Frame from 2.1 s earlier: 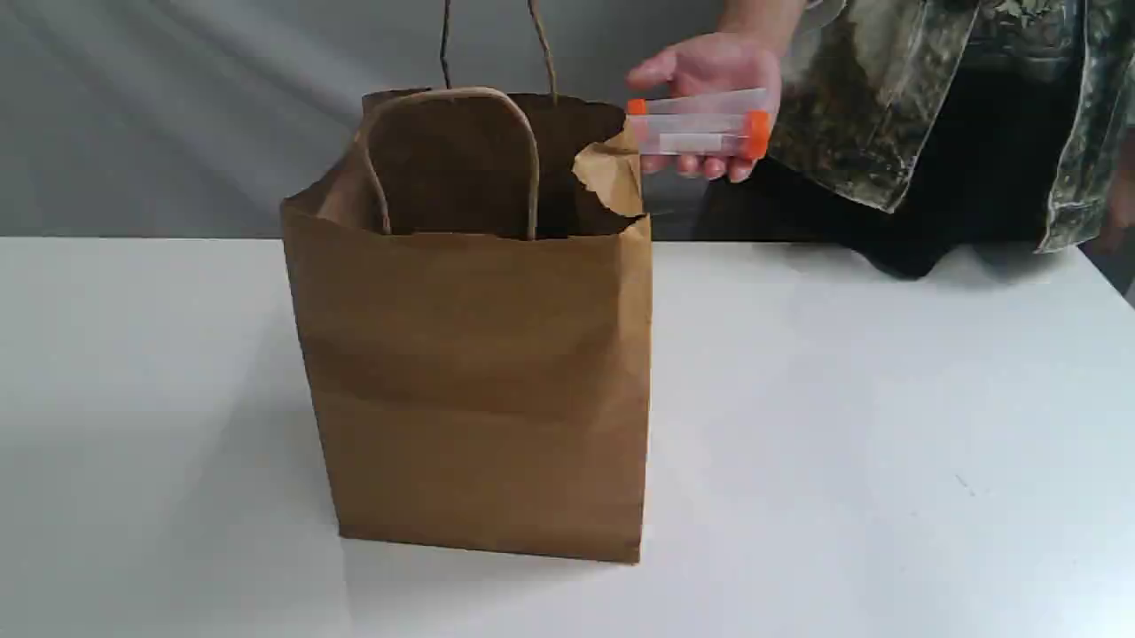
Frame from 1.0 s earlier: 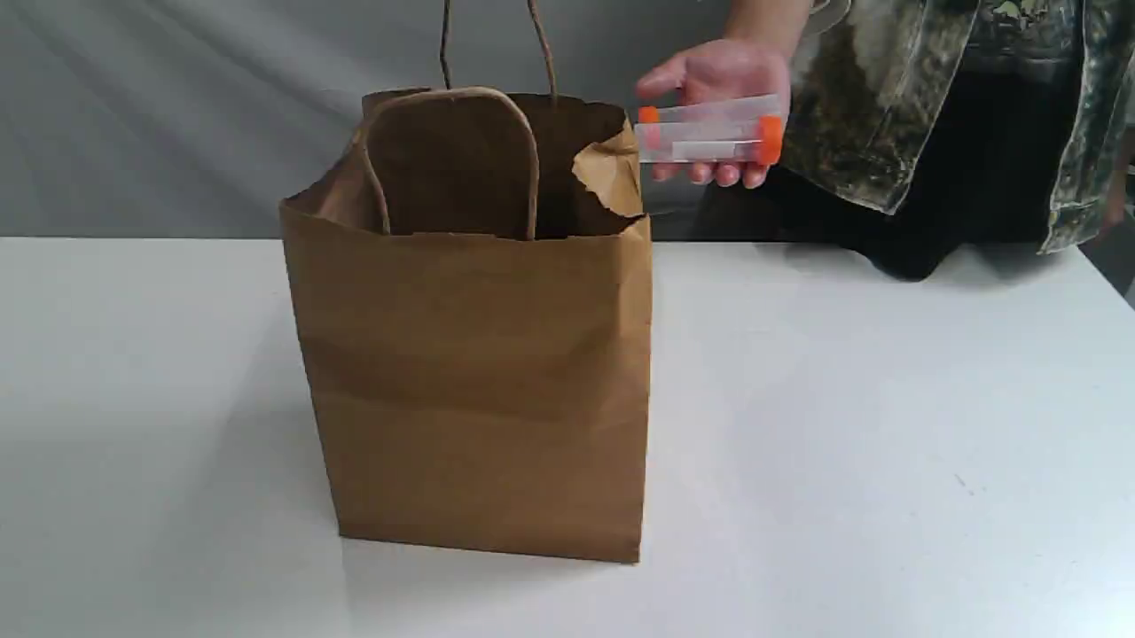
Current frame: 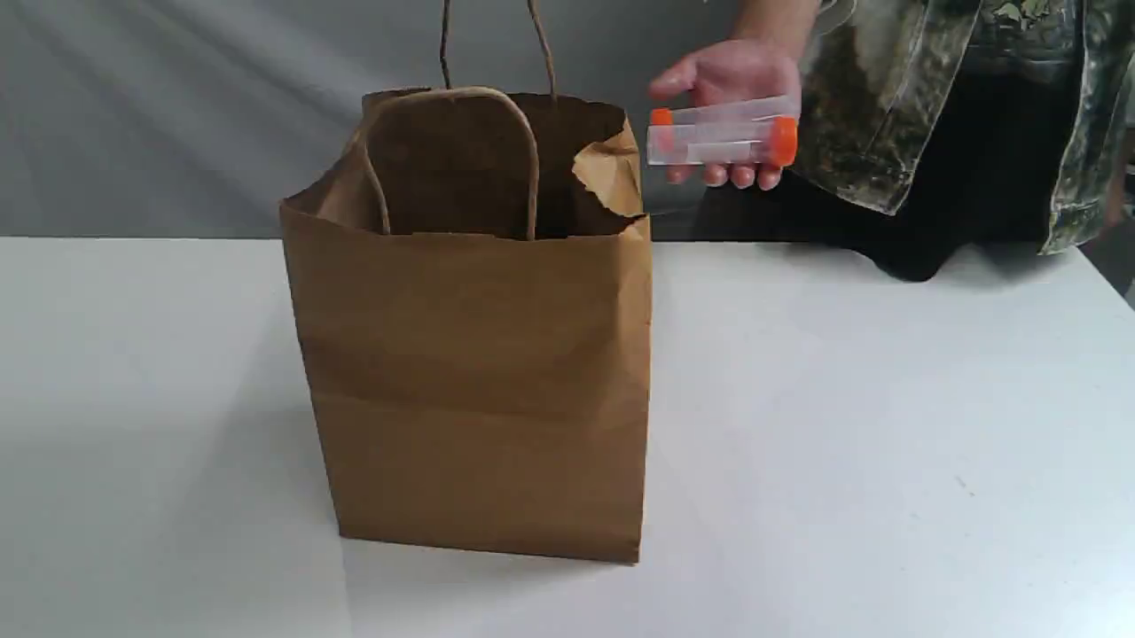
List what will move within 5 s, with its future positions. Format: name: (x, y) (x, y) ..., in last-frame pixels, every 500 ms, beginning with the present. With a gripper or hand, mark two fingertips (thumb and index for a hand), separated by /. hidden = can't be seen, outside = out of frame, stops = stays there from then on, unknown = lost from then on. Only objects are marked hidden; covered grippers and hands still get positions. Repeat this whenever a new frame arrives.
brown paper bag: (475, 328) (475, 328) (475, 328) (475, 328) (475, 328) (475, 328) (475, 328) (478, 326) (484, 321) (452, 342) (434, 356)
clear tube with orange cap: (724, 144) (727, 144) (731, 145) (735, 145) (739, 145) (742, 147) (764, 171) (759, 179) (704, 152) (713, 141) (712, 133)
clear tube with orange cap: (722, 121) (726, 121) (729, 122) (733, 122) (735, 122) (739, 124) (754, 149) (748, 158) (706, 133) (722, 117) (721, 106)
right gripper: outside outside outside outside outside outside outside (573, 114)/(587, 132) (560, 183)/(578, 197) (522, 184)/(539, 197) (497, 189)/(514, 202)
hand on the left: (653, 90)/(676, 179) (656, 90)/(679, 180) (660, 90)/(683, 182) (664, 91)/(687, 183) (665, 92)/(691, 183) (668, 95)/(696, 185) (679, 137)/(720, 214) (674, 152)/(717, 221) (642, 110)/(667, 184) (665, 94)/(688, 167) (658, 84)/(676, 159)

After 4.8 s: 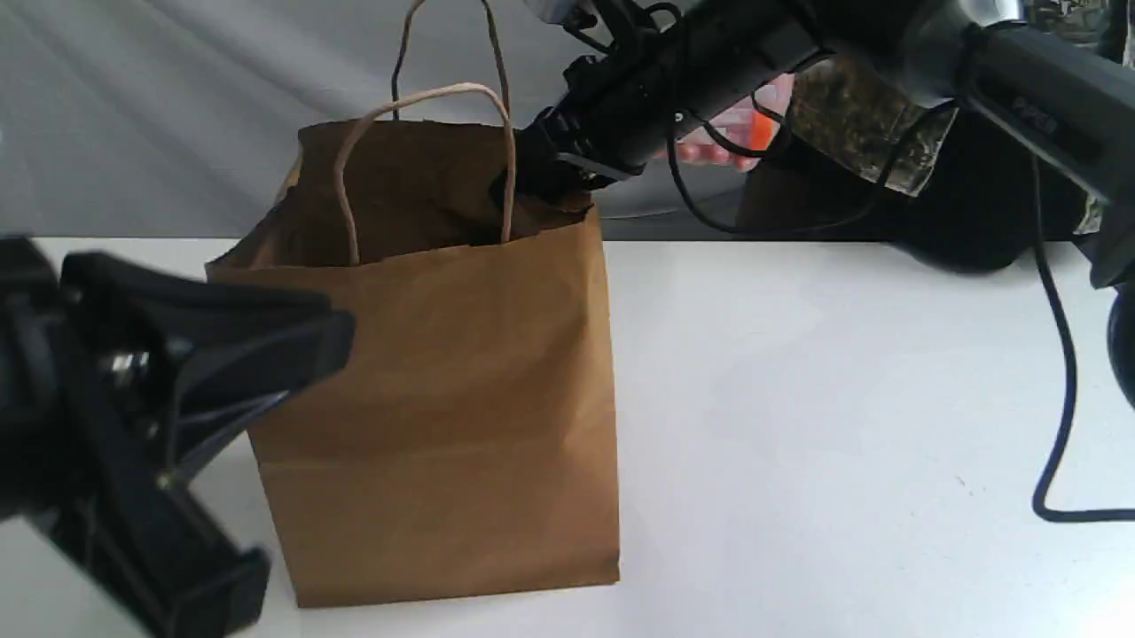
brown paper bag: (436, 358) (431, 353) (465, 369) (476, 382) (456, 382) (447, 386) (457, 396) (466, 377) (469, 360) (466, 351) (463, 342)
clear tube with orange cap: (713, 135) (711, 129) (709, 128) (712, 131) (712, 131) (712, 130) (712, 129) (657, 93) (608, 64) hidden hidden
clear tube with orange cap: (720, 110) (722, 101) (718, 105) (717, 107) (715, 108) (715, 107) (713, 106) (659, 72) (610, 44) hidden hidden
left gripper: (348, 337)/(257, 588) (286, 151)/(231, 271) (397, 200)/(357, 301) (439, 184)/(399, 264) (391, 174)/(290, 284) (418, 167)/(324, 295) (502, 59)/(470, 153) outside outside outside outside
right gripper: (495, 191)/(513, 204) (500, 186)/(516, 198) (523, 186)/(539, 200) (517, 207)/(535, 219) (510, 206)/(528, 219) (510, 200)/(528, 213) (528, 186)/(546, 202) (569, 190)/(585, 208) (591, 194)/(607, 212) (589, 188)/(605, 206) (587, 183)/(603, 200)
hand on the left: (660, 85)/(681, 159) (654, 82)/(669, 158) (658, 82)/(686, 159) (662, 83)/(698, 157) (663, 83)/(701, 155) (665, 82)/(704, 153) (667, 82)/(708, 152) (607, 48)/(631, 113) (551, 18)/(566, 80) outside outside
hand on the right: outside outside outside outside outside outside (1119, 198)/(1130, 222) (1116, 198)/(1128, 223) (1105, 203)/(1118, 228) (1082, 216)/(1097, 239) (1060, 228)/(1076, 250)

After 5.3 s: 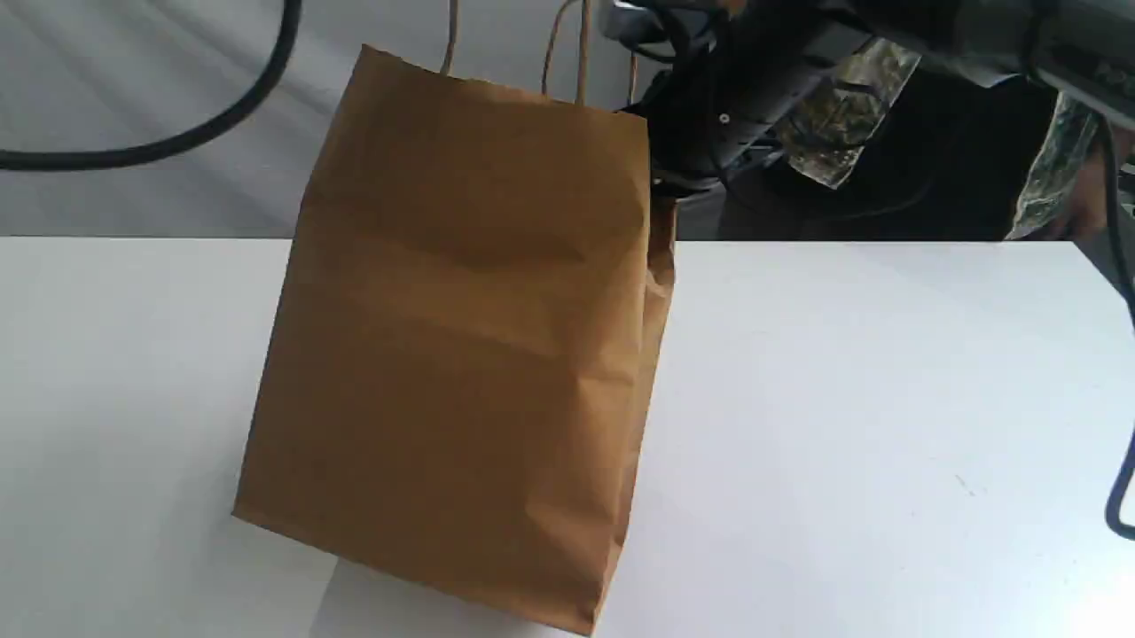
brown paper bag: (461, 337) (475, 295) (490, 253) (496, 279) stops
left gripper: outside outside (434, 92)/(415, 188) (463, 106)/(416, 187) (420, 22)/(353, 89) outside outside outside outside outside outside
right gripper: (585, 179)/(601, 197) (562, 122)/(577, 142) (539, 66)/(553, 87) (526, 83)/(539, 102) (516, 83)/(531, 101) outside outside outside outside outside outside
hand on the left: outside outside (722, 89)/(709, 101) (727, 89)/(714, 102) (736, 91)/(722, 106) (745, 105)/(731, 113) (667, 114)/(652, 124) (602, 100)/(589, 116) (574, 87)/(560, 106) (524, 88)/(510, 108) (466, 91)/(454, 112)
hand on the right: (1046, 236)/(1064, 257) (1014, 237)/(1031, 260) (981, 237)/(998, 262) (1017, 242)/(1035, 265) (1028, 243)/(1046, 266) (1070, 240)/(1085, 262) (982, 212)/(985, 234) (922, 174)/(921, 200) outside outside (548, 12)/(575, 34)

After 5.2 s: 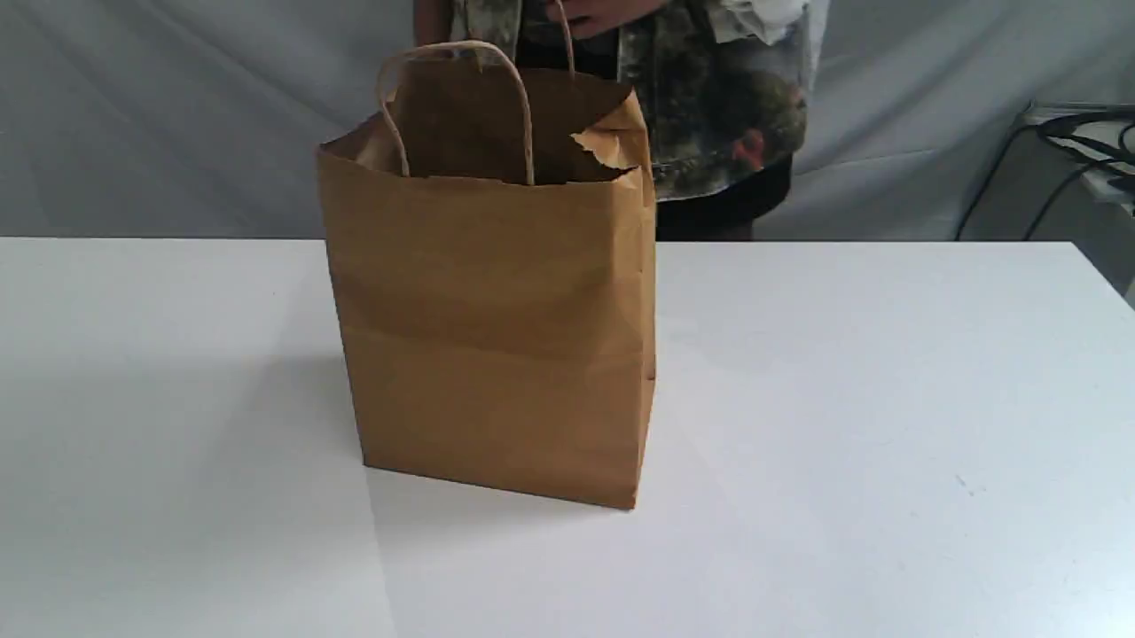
hand on the left: (443, 92)/(431, 113) (337, 149)/(319, 168) (374, 128)/(362, 147) (358, 122)/(342, 144) (236, 161)/(236, 188) (162, 184)/(171, 213) (158, 184)/(170, 211) (153, 176)/(168, 198) (158, 145)/(170, 167) outside outside
hand on the right: (548, 12)/(575, 34) (525, 2)/(541, 14) outside outside outside outside outside outside (434, 62)/(461, 82) outside outside

